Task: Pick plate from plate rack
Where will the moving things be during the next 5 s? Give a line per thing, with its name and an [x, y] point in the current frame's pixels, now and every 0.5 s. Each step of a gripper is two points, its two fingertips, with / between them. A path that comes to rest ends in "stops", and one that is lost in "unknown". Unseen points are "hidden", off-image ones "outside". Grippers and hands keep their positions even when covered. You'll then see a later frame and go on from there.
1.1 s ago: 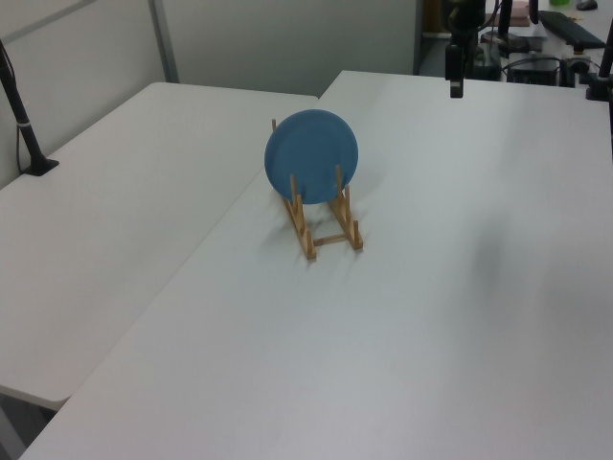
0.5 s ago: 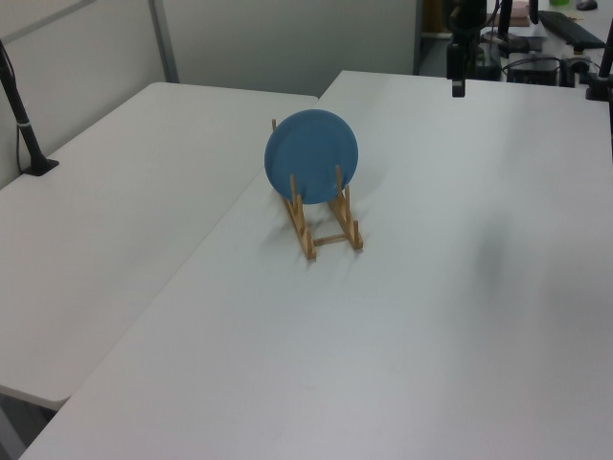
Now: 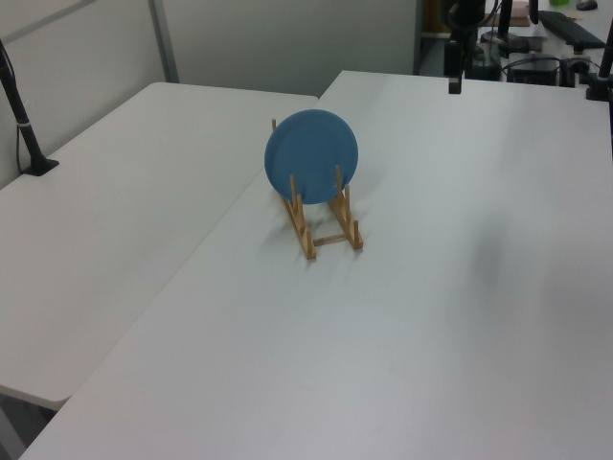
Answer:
blue plate: [311, 156] [311, 156] [311, 156] [311, 156] [311, 156] [308, 154] [302, 150] [298, 126] [313, 99] [362, 131] [446, 191]
gripper: [464, 70]/[453, 92] [408, 70]/[396, 91] [359, 98]/[345, 119] [344, 115]/[334, 131] [337, 115]/[328, 129] [334, 111]/[327, 122] [331, 114]/[330, 116] [329, 92]/[328, 94] [348, 63]/[346, 65] [382, 95]/[381, 97] [436, 157]/[437, 158]

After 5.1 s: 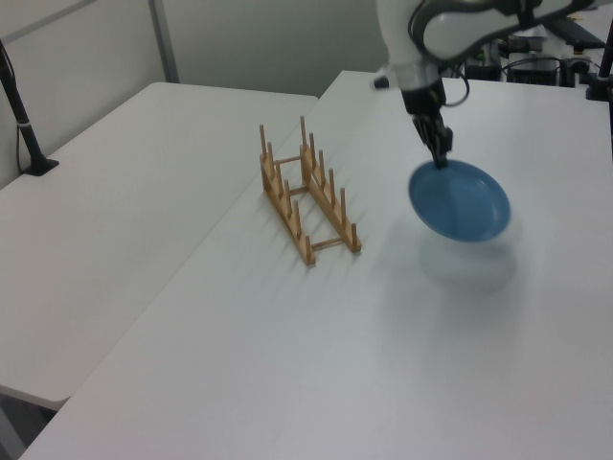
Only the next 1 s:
blue plate: [460, 200] [487, 231] [494, 244]
gripper: [441, 165]/[442, 166] [458, 208]/[460, 208] [444, 204]/[453, 208]

